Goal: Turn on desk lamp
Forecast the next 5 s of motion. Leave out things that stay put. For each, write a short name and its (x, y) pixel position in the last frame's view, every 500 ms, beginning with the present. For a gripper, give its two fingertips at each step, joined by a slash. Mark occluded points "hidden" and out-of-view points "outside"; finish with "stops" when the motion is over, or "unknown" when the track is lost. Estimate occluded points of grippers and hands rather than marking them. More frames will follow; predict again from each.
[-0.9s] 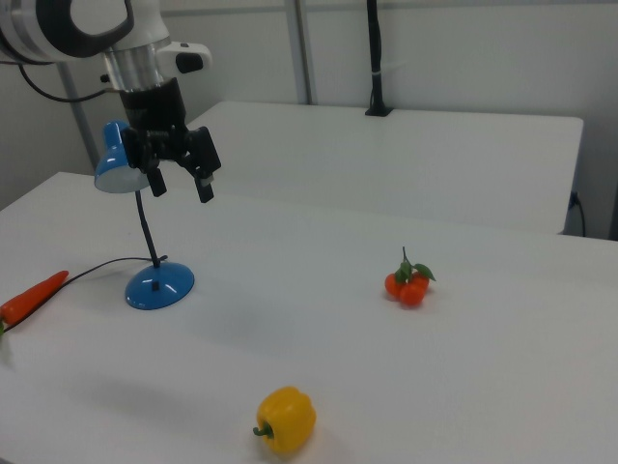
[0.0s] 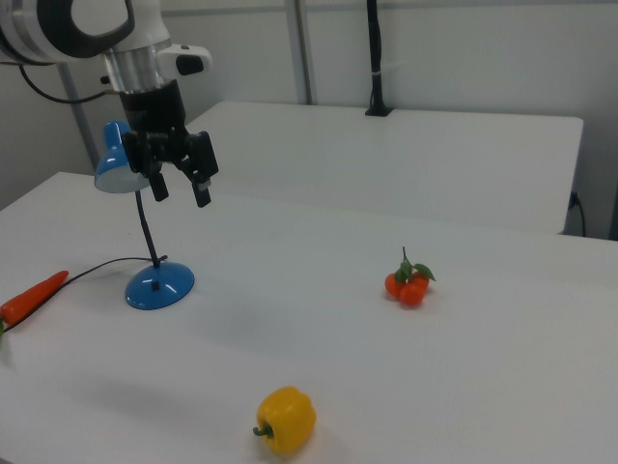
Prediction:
gripper: (205, 204)/(167, 200) (192, 210)/(184, 209) (186, 214)/(186, 214) (169, 243)/(169, 243) (164, 272)/(164, 272) (164, 283)/(164, 283) (166, 281)/(165, 281) (164, 283)/(163, 283) (160, 283)/(159, 283) stops

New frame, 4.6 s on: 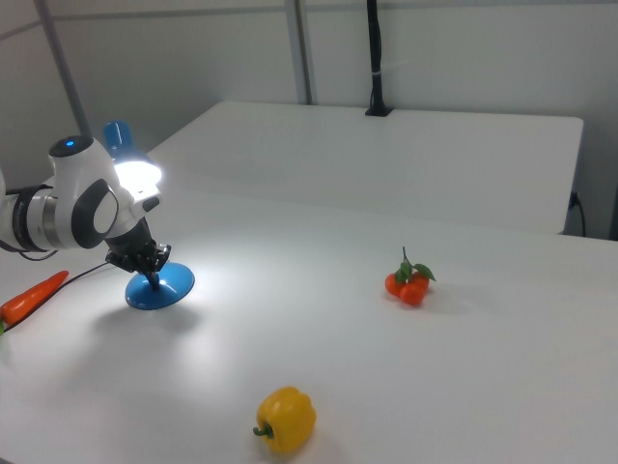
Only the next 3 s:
gripper: (158, 281)/(158, 281) (158, 280)/(158, 280) (166, 285)/(166, 285) (198, 273)/(198, 273) (207, 232)/(206, 232) (211, 211)/(189, 207) (219, 207)/(179, 200)

